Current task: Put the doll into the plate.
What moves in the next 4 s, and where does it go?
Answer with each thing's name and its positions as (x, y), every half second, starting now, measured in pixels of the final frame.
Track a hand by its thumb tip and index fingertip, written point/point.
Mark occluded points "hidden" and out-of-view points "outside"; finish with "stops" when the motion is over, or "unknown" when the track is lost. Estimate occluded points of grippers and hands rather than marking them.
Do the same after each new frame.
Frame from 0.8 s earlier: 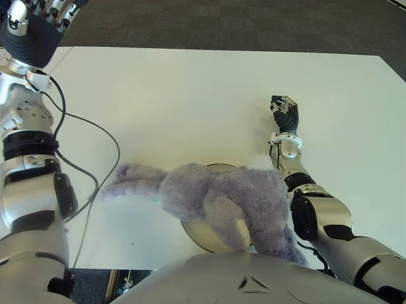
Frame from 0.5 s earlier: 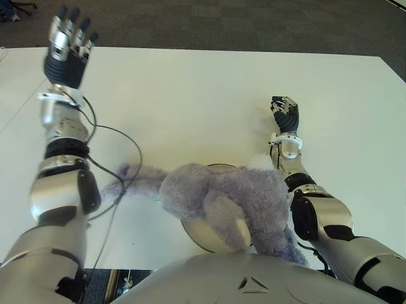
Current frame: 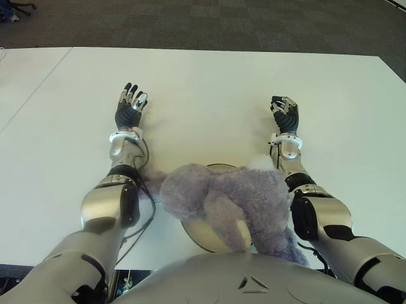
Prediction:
purple plush bunny doll: (223, 203) (230, 208) (231, 209) stops
left robot hand: (146, 94)/(129, 84) (141, 92)/(120, 80) (148, 92)/(128, 80) (155, 92)/(137, 79) (181, 106)/(160, 87) (195, 117)/(181, 98) (187, 113)/(168, 92) (185, 112)/(167, 93) (183, 111)/(165, 93)

